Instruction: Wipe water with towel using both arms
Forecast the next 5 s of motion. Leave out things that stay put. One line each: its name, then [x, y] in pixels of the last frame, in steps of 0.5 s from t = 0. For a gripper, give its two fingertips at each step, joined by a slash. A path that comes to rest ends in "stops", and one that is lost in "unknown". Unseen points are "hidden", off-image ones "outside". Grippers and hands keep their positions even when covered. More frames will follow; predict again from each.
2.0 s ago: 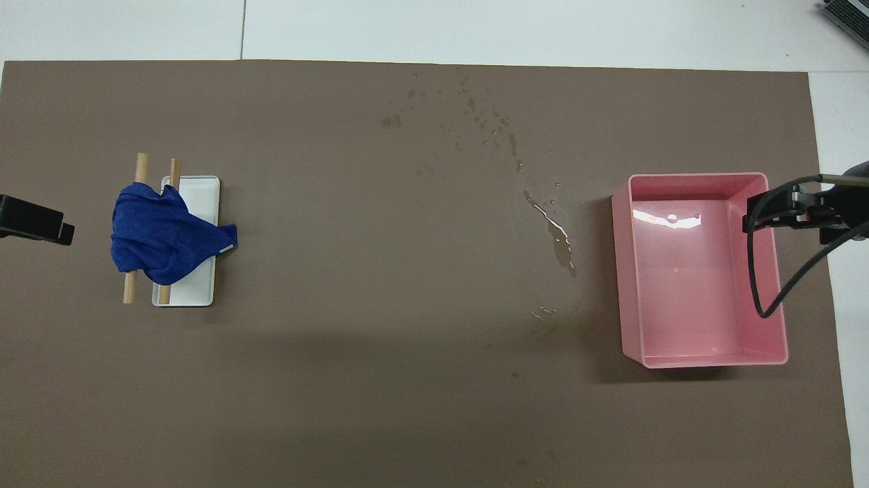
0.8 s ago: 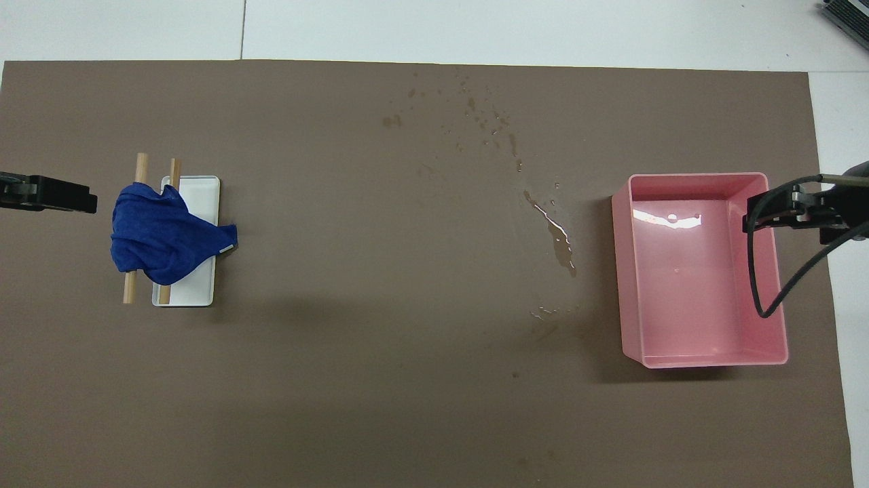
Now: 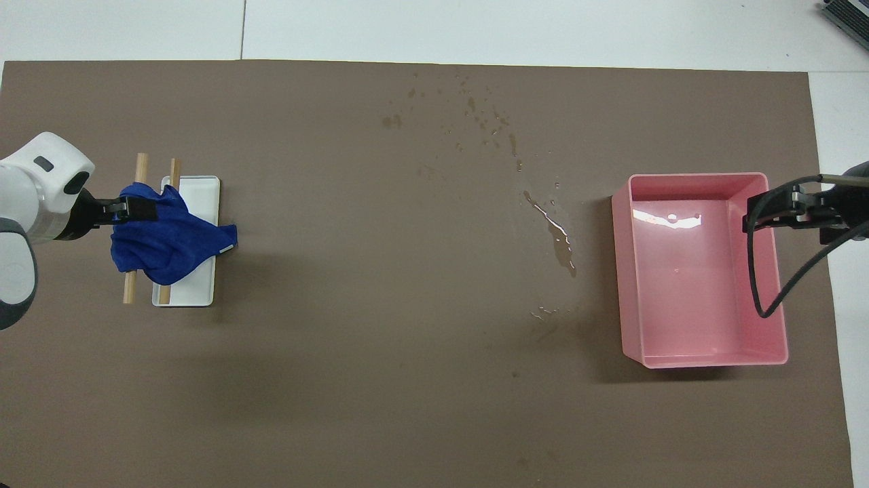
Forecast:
blue towel: [166, 235] [166, 235] [165, 232] [157, 228] [156, 217] [244, 217] [323, 216] [348, 210] [374, 210] [385, 213] [383, 206]
robot's left gripper: [145, 212]/[89, 220] [148, 218]/[113, 222] [134, 214]/[118, 216] [125, 211]/[116, 213] [124, 192]/[117, 196] [210, 181]/[205, 190] [291, 190]/[289, 201] [316, 184]/[316, 196] [343, 182]/[344, 194] [357, 186]/[357, 198] [354, 183]/[355, 195]
robot's right gripper: [821, 236]/[747, 225] [821, 236]/[747, 225] [821, 236]/[747, 225] [821, 236]/[747, 225] [821, 236]/[747, 225] [821, 236]/[747, 225] [821, 236]/[747, 225] [821, 236]/[747, 225] [821, 236]/[747, 225] [816, 242]/[742, 232] [722, 255]/[659, 219]

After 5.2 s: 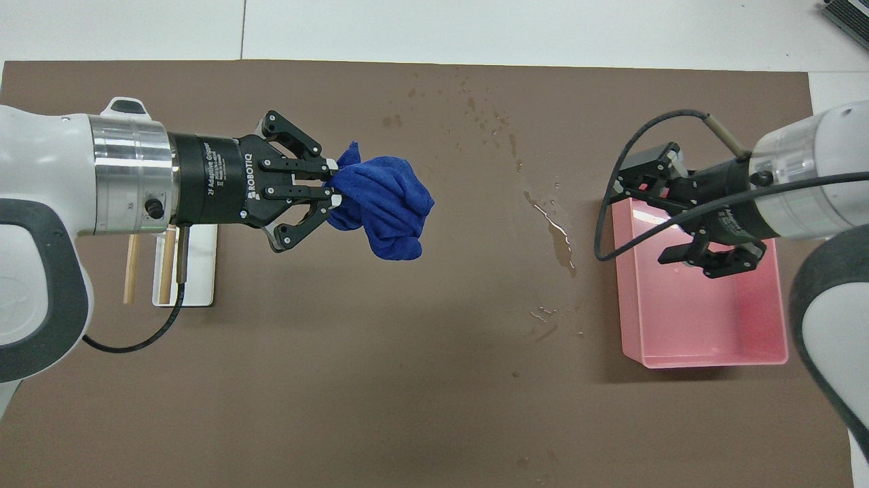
blue towel: [382, 202] [405, 182] [432, 207] [436, 216] [436, 212] [436, 203] [458, 169] [496, 150] [515, 164] [522, 182] [546, 222]
robot's left gripper: [352, 175]/[354, 187] [375, 158]/[378, 170] [417, 186]/[420, 198] [428, 202]/[431, 213] [426, 201]/[429, 212] [385, 168]/[399, 221] [245, 110]/[258, 188] [201, 136]/[165, 195] [135, 214]/[63, 221] [110, 227]/[31, 226] [104, 231]/[25, 232]
robot's right gripper: [660, 254]/[609, 200] [513, 236]/[490, 167] [450, 246]/[436, 178] [435, 238]/[429, 183] [429, 217]/[428, 200] [443, 205]/[442, 191] [464, 165]/[463, 152] [505, 146]/[501, 136] [518, 162]/[513, 155] [515, 187]/[509, 181] [547, 233]/[540, 228]

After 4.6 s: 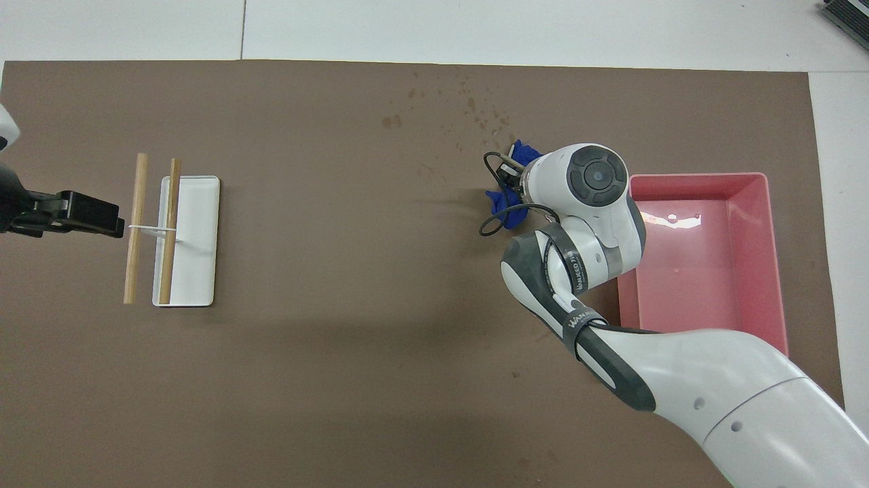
blue towel: [523, 187] [553, 232] hidden hidden [625, 291] [706, 277] [679, 280] [654, 283] stops
robot's right gripper: [520, 194]/[513, 189] [554, 243]/[547, 237] [581, 305]/[573, 300] [581, 326]/[572, 320] [627, 298]/[617, 291] [706, 280]/[695, 275] [682, 272]/[672, 269] [683, 276]/[647, 269] [757, 248]/[693, 240] [841, 226]/[763, 214] [835, 239]/[757, 228]

